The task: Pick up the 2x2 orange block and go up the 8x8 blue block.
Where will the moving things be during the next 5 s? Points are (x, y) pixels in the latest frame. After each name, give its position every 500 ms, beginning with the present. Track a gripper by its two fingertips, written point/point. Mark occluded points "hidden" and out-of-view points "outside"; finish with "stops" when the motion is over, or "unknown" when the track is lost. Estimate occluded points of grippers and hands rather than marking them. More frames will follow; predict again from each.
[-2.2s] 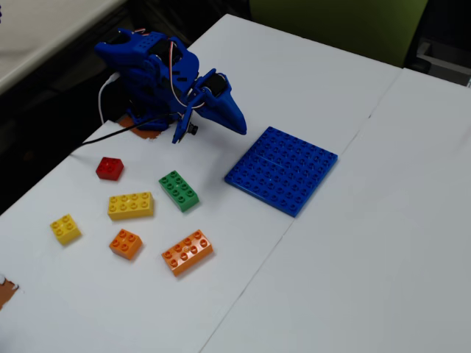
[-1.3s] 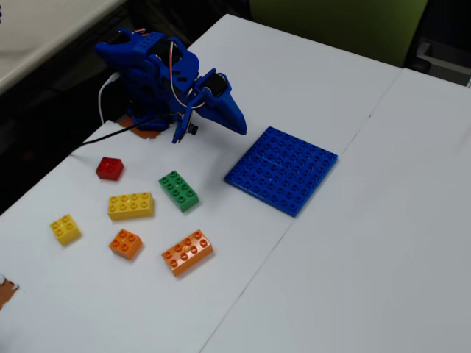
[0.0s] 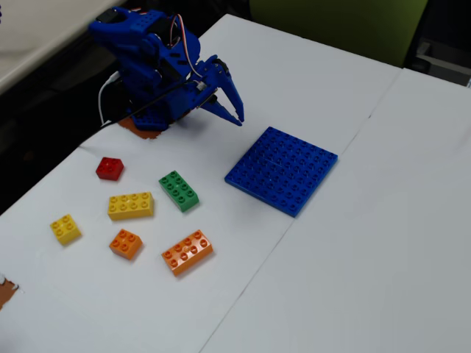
orange 2x2 block: (126, 244) (126, 244) (126, 244) (126, 244) (126, 244) (126, 244) (126, 244) (126, 245) (126, 245) (126, 245) (133, 229)
blue robot gripper: (241, 125)/(243, 121) (211, 129)/(214, 125) (161, 161)/(169, 154) (122, 213)/(131, 200) (114, 237)/(128, 215) (116, 248)/(131, 225) (116, 257)/(132, 233) (118, 258)/(132, 237) (117, 257)/(131, 237) (116, 255)/(130, 237) (123, 239)/(137, 221)

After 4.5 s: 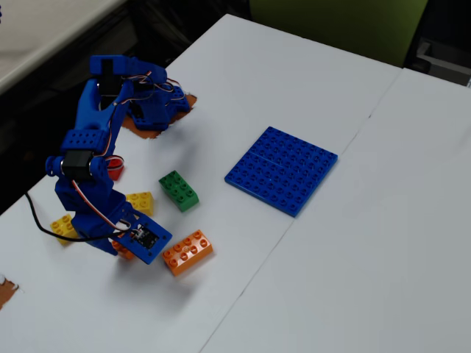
orange 2x2 block: (126, 245) (133, 229) (140, 214) (164, 192) (213, 162) (263, 132) (277, 128) (282, 133) (279, 132) (277, 136) (279, 139)
blue robot gripper: (116, 255)/(130, 237) (123, 239)/(137, 221) (130, 223)/(144, 205) (154, 201)/(168, 183) (203, 170)/(218, 153) (252, 140)/(268, 122) (267, 136)/(282, 119) (273, 141)/(287, 123) (270, 141)/(284, 123) (268, 144)/(283, 126) (270, 147)/(284, 130)

